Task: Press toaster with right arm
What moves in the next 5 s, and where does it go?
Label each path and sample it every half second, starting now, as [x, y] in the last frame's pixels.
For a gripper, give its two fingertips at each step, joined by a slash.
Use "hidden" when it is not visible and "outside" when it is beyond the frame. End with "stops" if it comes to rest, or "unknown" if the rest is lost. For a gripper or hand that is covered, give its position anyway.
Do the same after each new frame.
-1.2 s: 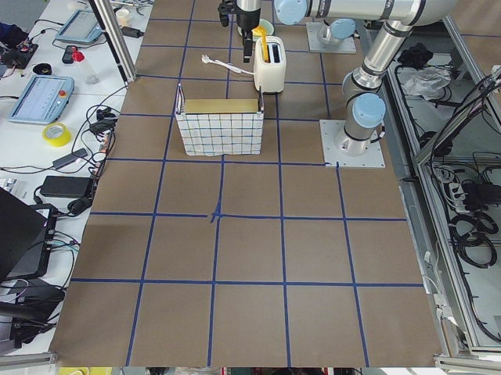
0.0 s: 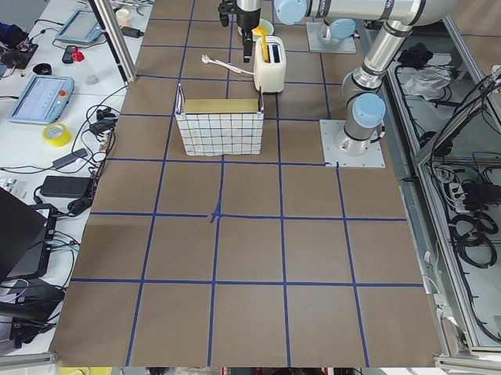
black power adapter: [70, 159] [70, 159] [70, 159] [70, 159] [70, 159] [70, 159] [62, 157] [52, 154] [47, 152] hidden hidden
right gripper: outside outside outside outside [271, 15]/[271, 13] [268, 26]/[268, 24] [267, 29]/[267, 28] [267, 32]/[267, 31] [267, 35]/[267, 33] stops

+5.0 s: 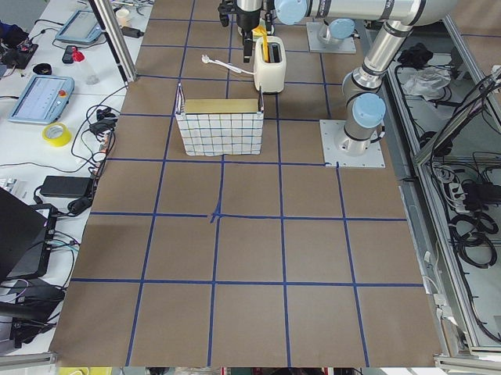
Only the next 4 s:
right gripper: [268, 38]/[268, 37] [267, 35]/[267, 33] [265, 31]/[265, 30] [263, 28]/[263, 26] outside outside outside outside outside

